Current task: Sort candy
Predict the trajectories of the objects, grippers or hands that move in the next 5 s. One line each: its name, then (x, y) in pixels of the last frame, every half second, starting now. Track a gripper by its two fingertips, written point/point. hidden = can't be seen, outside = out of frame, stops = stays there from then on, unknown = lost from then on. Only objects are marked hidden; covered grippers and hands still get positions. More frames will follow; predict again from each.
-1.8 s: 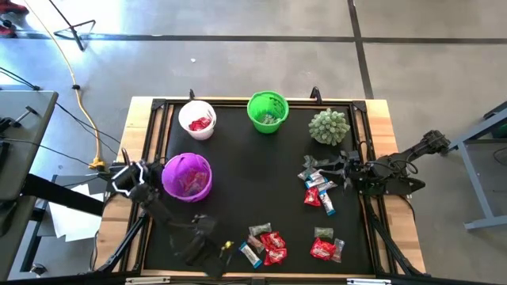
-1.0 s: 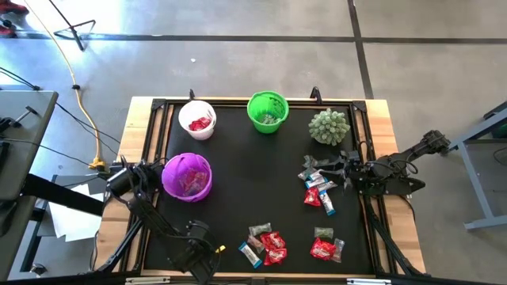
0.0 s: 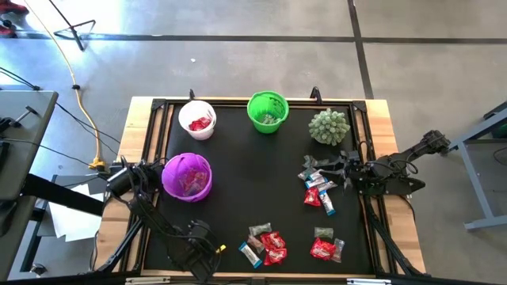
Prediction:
left gripper: (189, 256)/(193, 253) (189, 229)/(193, 225) (189, 201)/(193, 198) (196, 191)/(201, 186) (212, 207)/(221, 197) (236, 230)/(247, 219) (248, 240)/(258, 227) (251, 239)/(260, 226) (254, 236)/(261, 226) stops

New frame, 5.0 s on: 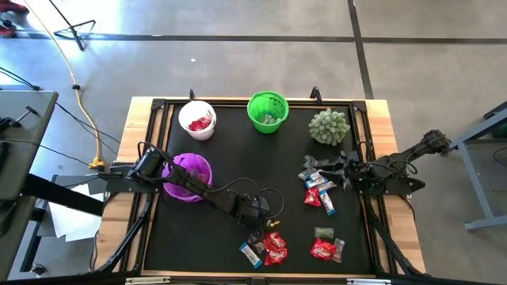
grey-green wrapped candy: (257, 233) (242, 223) hidden hidden hidden (193, 177) stops
left gripper: (255, 233)/(259, 229) (240, 221)/(244, 217) (207, 192)/(211, 188) (192, 185)/(198, 179) (199, 202)/(208, 191) (219, 238)/(227, 226) (239, 248)/(246, 234) (246, 249)/(254, 235) (251, 248)/(257, 237) (253, 246)/(257, 239) (253, 245)/(256, 240)

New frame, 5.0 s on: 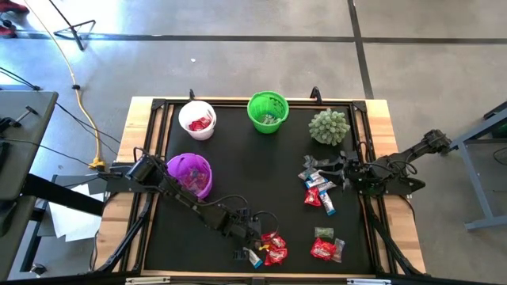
brownish clear-wrapped candy: (256, 243) (255, 239) (234, 205) hidden hidden hidden hidden hidden (189, 188) stops
left gripper: (253, 245)/(256, 240) (252, 241)/(255, 237) (231, 207)/(233, 203) (194, 186)/(197, 181) (189, 186)/(196, 176) (204, 186)/(208, 172) (210, 194)/(212, 179) (217, 226)/(222, 212) (228, 247)/(236, 234) (237, 251)/(245, 240) (244, 254)/(252, 244)

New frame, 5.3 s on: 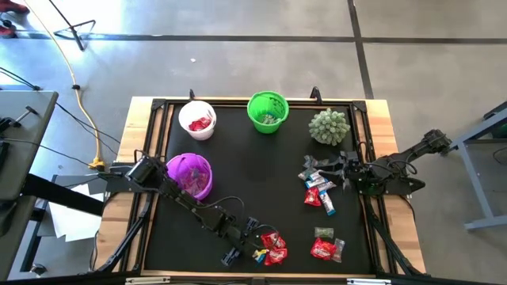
blue and white candy bar: (253, 252) (254, 250) (252, 226) (248, 164) (242, 111) (237, 79) (249, 72) (261, 88) (263, 107) (267, 115) (268, 116)
left gripper: (248, 251)/(252, 246) (250, 249)/(253, 245) (246, 226)/(250, 222) (243, 167)/(244, 162) (238, 116)/(236, 111) (236, 85)/(232, 81) (247, 77)/(243, 73) (260, 92)/(256, 88) (263, 98)/(255, 90) (263, 108)/(256, 96) (264, 152)/(263, 137)

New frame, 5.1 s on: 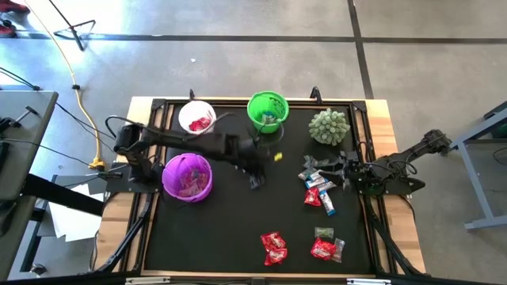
red candy packet: (273, 241) (273, 241) (273, 241) (274, 243) (274, 243) (274, 242) (276, 244) (278, 244) (278, 241) (278, 234) (276, 219)
left gripper: (265, 162)/(265, 147) (268, 216)/(269, 200) (272, 240)/(274, 225) (270, 247)/(274, 231) (269, 250)/(273, 234) (269, 249)/(275, 234) (271, 247)/(278, 236) (274, 244)/(278, 237) (274, 241)/(277, 236) (274, 235)/(276, 229) (271, 220)/(272, 215)

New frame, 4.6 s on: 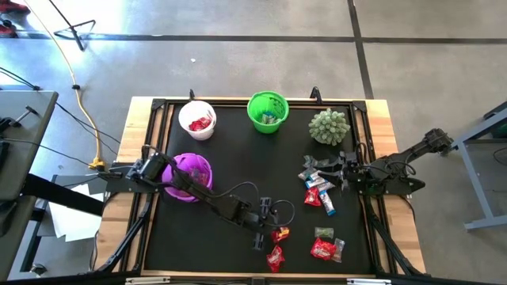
red candy packet: (278, 233) (274, 213) (256, 176) (232, 146) (208, 116) (202, 113) (201, 118) (200, 122) stops
left gripper: (274, 234)/(276, 228) (269, 215)/(269, 209) (251, 180)/(250, 174) (229, 148)/(227, 143) (207, 117)/(204, 112) (204, 112)/(199, 105) (205, 112)/(199, 104) (207, 113)/(198, 103) (239, 160)/(238, 146) (253, 216)/(257, 203) (257, 241)/(263, 228)

